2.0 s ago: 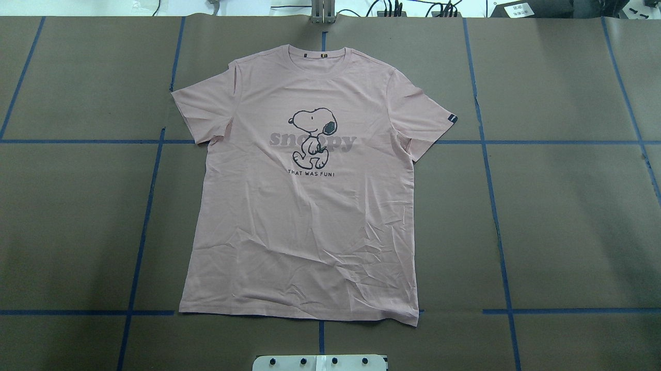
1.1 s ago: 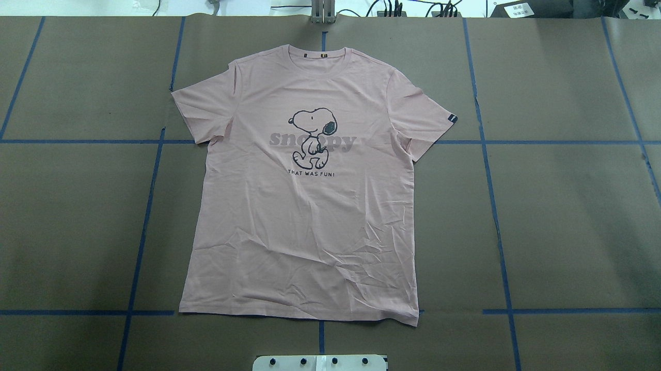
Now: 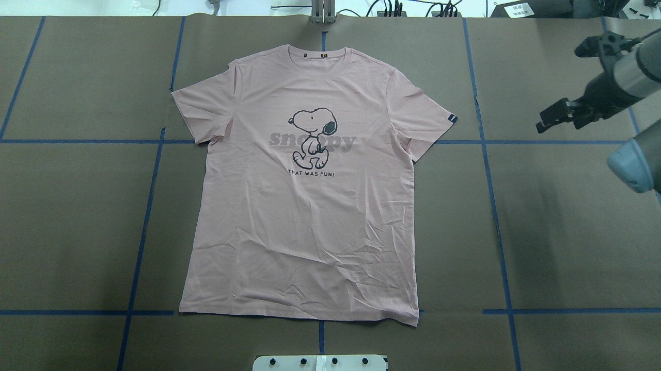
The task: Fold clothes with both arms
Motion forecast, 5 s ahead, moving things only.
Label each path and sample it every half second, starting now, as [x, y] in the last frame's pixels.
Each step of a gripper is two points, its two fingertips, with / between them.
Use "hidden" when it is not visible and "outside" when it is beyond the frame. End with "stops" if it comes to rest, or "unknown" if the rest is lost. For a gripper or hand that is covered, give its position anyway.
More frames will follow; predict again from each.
robot's right gripper: [540, 130]/[574, 126] [474, 113]/[507, 114] [447, 115]/[472, 119] [445, 120]/[469, 124] [443, 114]/[464, 118] [444, 115]/[461, 118] [445, 117]/[455, 119] [432, 109]/[433, 109] [390, 110]/[390, 110] [369, 101]/[370, 101] [364, 94]/[383, 101]

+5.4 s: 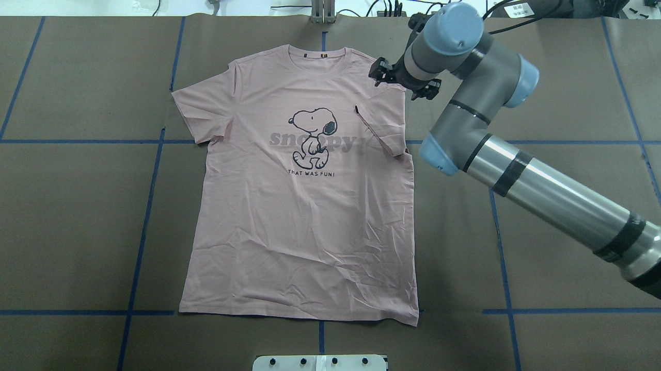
robot's left gripper: outside outside [92, 91]/[125, 89] [134, 91]/[164, 91] [157, 95]/[179, 97] [163, 93]/[181, 95] [170, 96]/[186, 98] [192, 92]/[192, 92] [235, 92]/[235, 92] [260, 92]/[260, 92] [259, 98]/[267, 96]
robot's right gripper: [381, 82]/[414, 94] [457, 60]/[491, 73] [572, 67]/[604, 84] [633, 79]/outside [639, 73]/outside [640, 72]/outside [639, 72]/outside [633, 73]/outside [624, 75]/[656, 92] [610, 79]/[641, 94] [584, 83]/[616, 99]

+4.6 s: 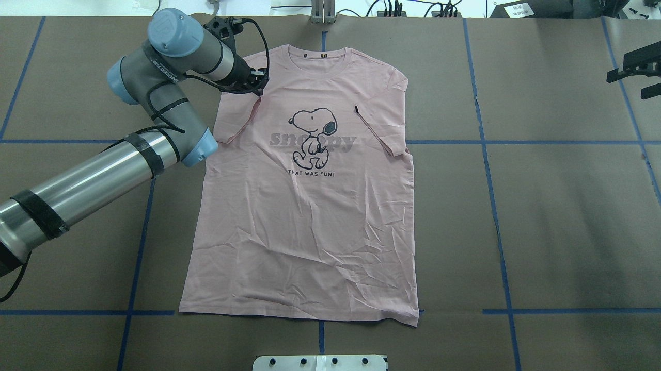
robot's left gripper: [262, 93]/[262, 93] [251, 105]/[267, 102] [222, 134]/[245, 127] stops
robot's right gripper: [609, 79]/[640, 94] [563, 85]/[595, 103] [451, 148]/[483, 172] [390, 238]/[420, 263] [383, 281]/[409, 304] [392, 296]/[417, 317] [395, 298]/[417, 317] [399, 299]/[419, 316] [407, 307]/[411, 309] stops

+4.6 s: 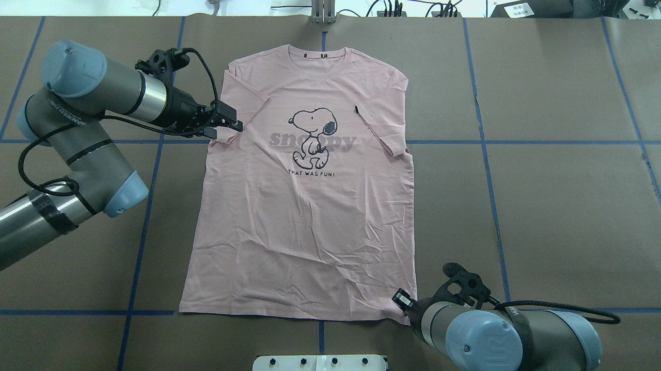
robot's left gripper: [219, 136]/[242, 129] [219, 136]/[242, 128] [198, 162]/[221, 149] [170, 234]/[194, 220] [186, 288]/[212, 272] [182, 304]/[210, 286] [176, 309]/[205, 292] [177, 309]/[201, 295] [190, 303]/[193, 302] [197, 305]/[198, 305] [209, 321]/[210, 321]
robot's right gripper: [408, 308]/[408, 308] [411, 308]/[411, 308] [414, 308]/[414, 308] [414, 308]/[414, 308] [413, 308]/[413, 308] [412, 309]/[412, 309] [412, 309]/[412, 309] [411, 309]/[411, 309] [411, 309]/[411, 309] [413, 308]/[413, 308] [431, 309]/[431, 309]

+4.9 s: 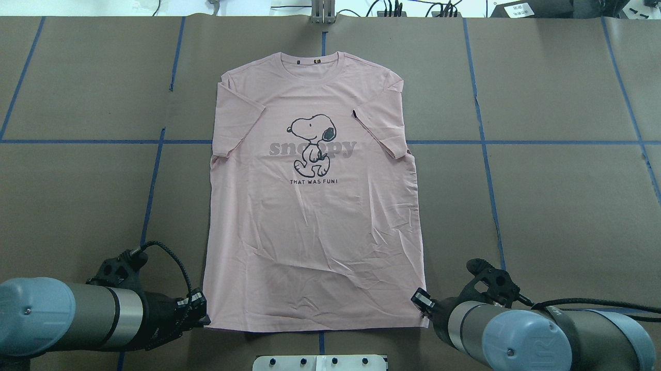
pink Snoopy T-shirt: [313, 198] [313, 197] [314, 196] [313, 165] [311, 141] [306, 130] [303, 125] stops
robot's left gripper: [208, 319]/[209, 319] [214, 324]/[215, 323] [217, 273]/[217, 273] [209, 176]/[209, 175] [209, 112]/[209, 112] [208, 82]/[208, 81] [203, 69]/[204, 69] [206, 72]/[206, 71] [204, 74]/[210, 70] [203, 70]/[211, 65] [203, 76]/[210, 71]
robot's right gripper: [426, 309]/[426, 309] [442, 306]/[442, 306] [420, 241]/[420, 241] [414, 154]/[414, 154] [409, 103]/[409, 103] [398, 77]/[398, 77] [400, 63]/[400, 63] [398, 60]/[398, 60] [391, 61]/[392, 61] [387, 110]/[404, 122] [392, 153]/[414, 169]

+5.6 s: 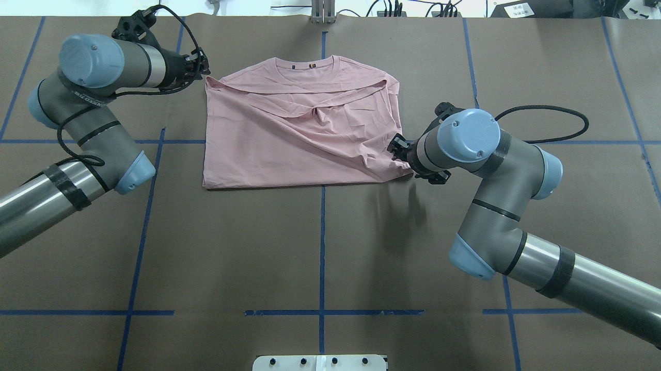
pink Snoopy T-shirt: [304, 126] [304, 126] [307, 130] [342, 174] [374, 223] stops
robot's left gripper: [202, 77]/[209, 72] [203, 76]/[210, 71] [206, 74]/[213, 68] [213, 72]/[220, 67] [223, 93]/[230, 87] [230, 150]/[241, 140] [239, 221]/[255, 210] [245, 239]/[262, 227] [248, 233]/[264, 222] stops
robot's right gripper: [396, 157]/[417, 174] [402, 161]/[412, 168] [412, 178]/[412, 178] [442, 266]/[443, 267] [446, 321]/[461, 331] [452, 242]/[491, 274] [465, 194]/[503, 222] stops

